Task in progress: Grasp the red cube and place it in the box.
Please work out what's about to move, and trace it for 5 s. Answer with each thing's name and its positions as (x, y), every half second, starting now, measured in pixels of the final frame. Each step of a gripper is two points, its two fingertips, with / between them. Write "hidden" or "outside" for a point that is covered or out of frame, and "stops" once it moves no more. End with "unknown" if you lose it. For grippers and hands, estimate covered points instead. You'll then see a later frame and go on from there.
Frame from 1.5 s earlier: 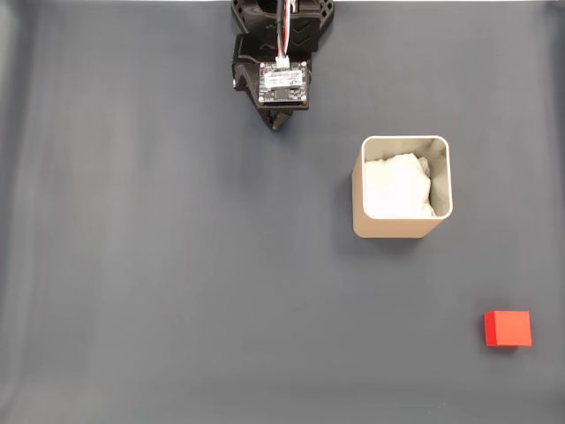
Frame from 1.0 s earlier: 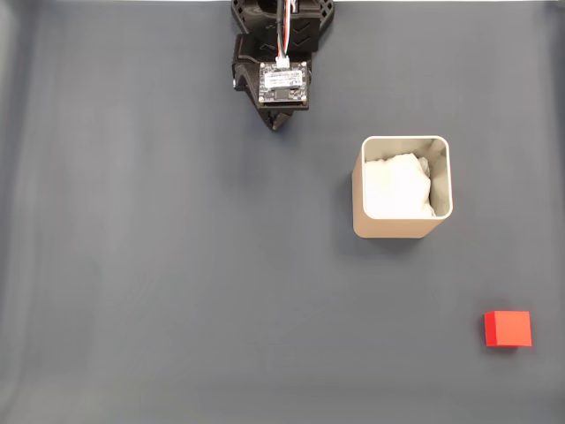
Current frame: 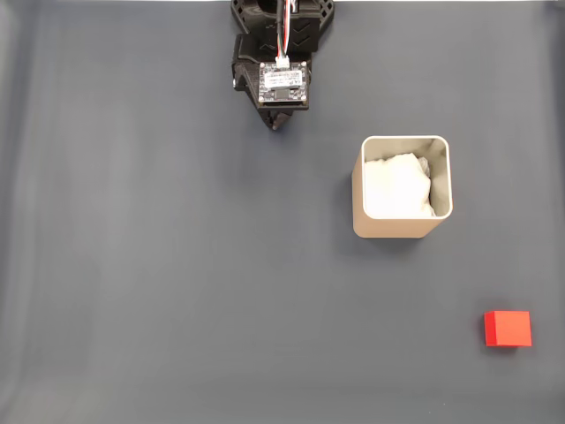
black robot gripper: (272, 129)/(276, 129) (272, 129)/(276, 129) (272, 130)/(276, 130) (270, 146)/(275, 147) (270, 167)/(276, 168) (294, 174)/(301, 174) (358, 179)/(366, 177) (423, 185)/(431, 181) (462, 209)/(471, 204) (486, 246)/(501, 235) (492, 271)/(532, 243)

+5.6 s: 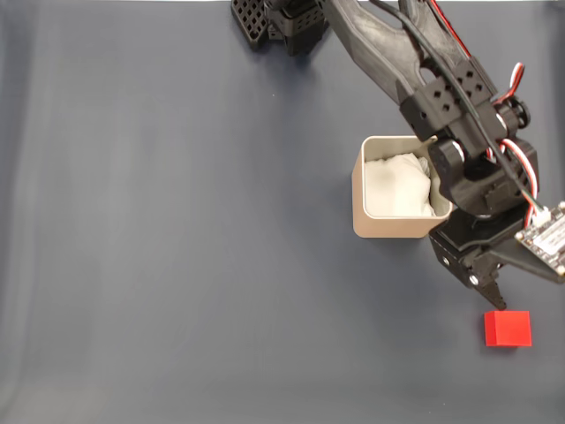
red cube: (508, 329) (508, 329) (508, 329) (508, 329) (507, 329) (506, 330) (504, 332) (498, 337) (495, 339) stops
black robot gripper: (503, 309)/(547, 271) (498, 324)/(549, 281) (469, 336)/(551, 290) (463, 346)/(546, 300) (464, 351)/(542, 308) (466, 352)/(537, 315) (468, 353)/(532, 323) (468, 353)/(525, 327) (467, 353)/(520, 329) (466, 353)/(516, 331) (469, 356)/(535, 327)

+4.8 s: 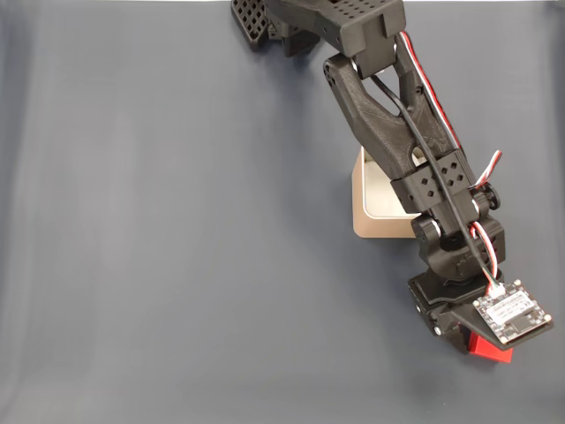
red cube: (492, 341) (495, 339) (496, 339) (496, 340) (494, 341) (484, 314) (493, 286) (501, 264) (489, 230) (465, 191) (437, 174)
black robot gripper: (466, 353)/(516, 331) (473, 359)/(555, 322) (478, 362)/(563, 320) (478, 364)/(545, 335) (478, 365)/(533, 344) (467, 337)/(521, 318) (474, 311)/(530, 290) (482, 292)/(539, 264) (470, 259)/(528, 229) (448, 221)/(505, 190) (417, 202)/(477, 174)

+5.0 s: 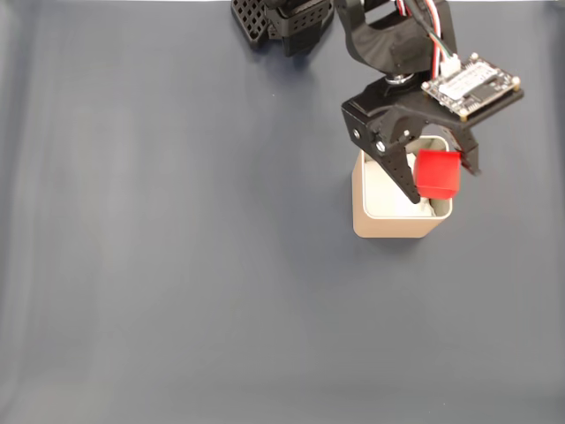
red cube: (437, 174) (409, 163) (407, 160) (406, 161) (400, 175) (401, 190) (404, 193) stops
black robot gripper: (417, 202)/(477, 174) (388, 190)/(447, 165) (388, 187)/(446, 162) (386, 188)/(445, 163) (380, 188)/(456, 145) (377, 189)/(465, 132) (377, 190)/(466, 132) (351, 184)/(418, 142) (307, 175)/(340, 157) (271, 165)/(278, 166) (273, 153)/(280, 154)

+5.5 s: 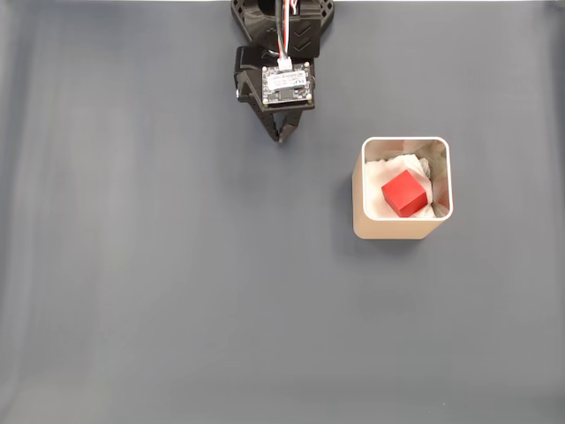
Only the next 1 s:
black robot gripper: (275, 140)/(282, 141) (277, 131)/(282, 132) (278, 129)/(282, 129)

